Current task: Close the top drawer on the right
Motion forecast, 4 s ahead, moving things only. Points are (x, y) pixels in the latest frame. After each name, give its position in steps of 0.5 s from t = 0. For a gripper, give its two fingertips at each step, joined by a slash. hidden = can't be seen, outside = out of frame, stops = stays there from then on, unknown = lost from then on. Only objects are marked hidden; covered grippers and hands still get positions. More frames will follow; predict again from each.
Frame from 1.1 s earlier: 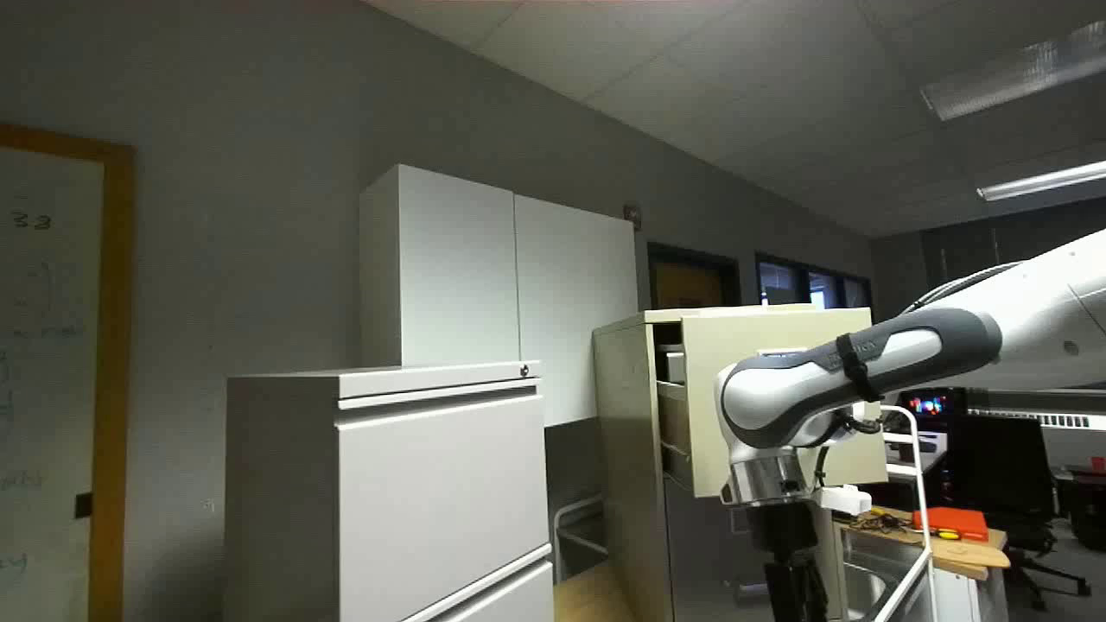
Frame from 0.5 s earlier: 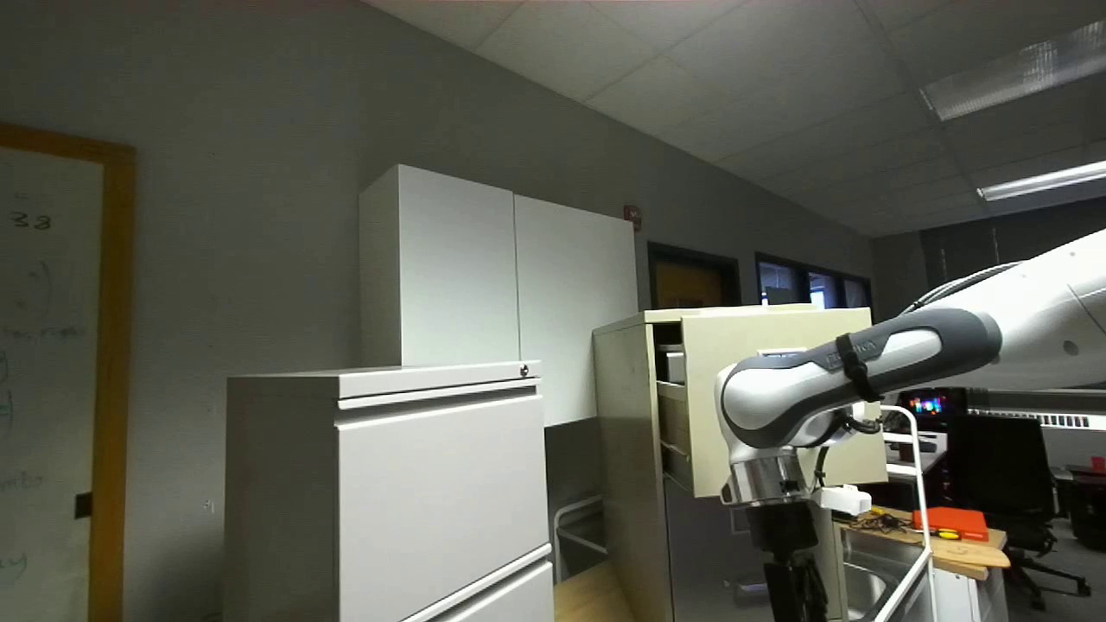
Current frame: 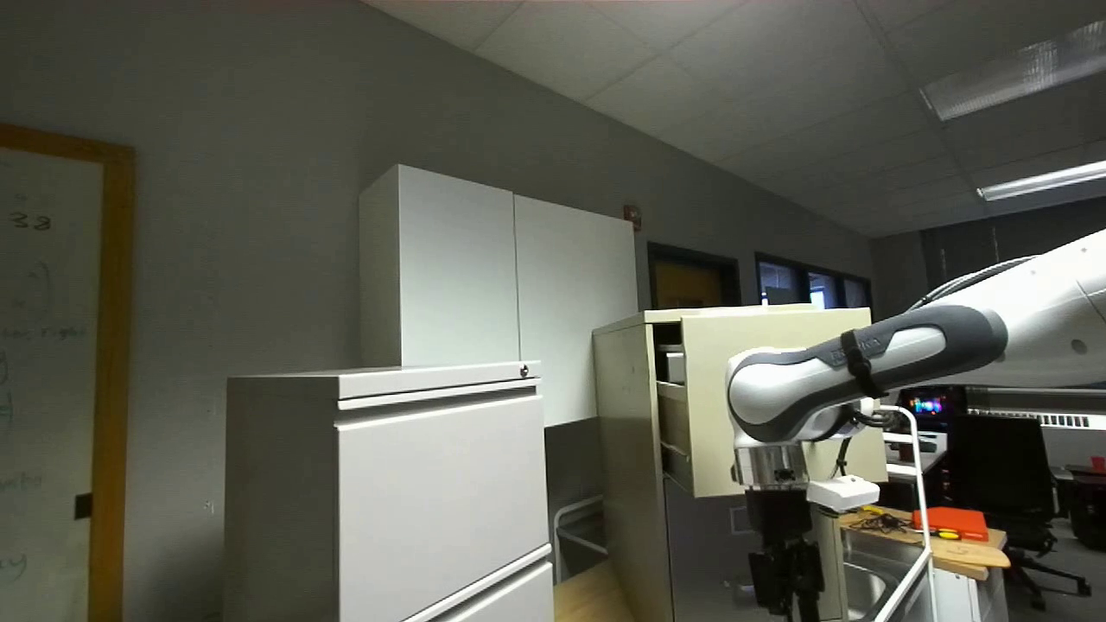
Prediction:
beige filing cabinet drawer: (772, 403) (772, 403) (772, 403) (772, 402) (768, 401) (763, 400) (757, 397) (751, 396) (745, 394)
gripper: outside (774, 582)/(764, 585) (764, 504)/(764, 505) (739, 442)/(739, 443) (725, 415)/(724, 415) (721, 415)/(720, 415) (708, 411)/(708, 411) (703, 409)/(702, 409) (696, 406)/(696, 406)

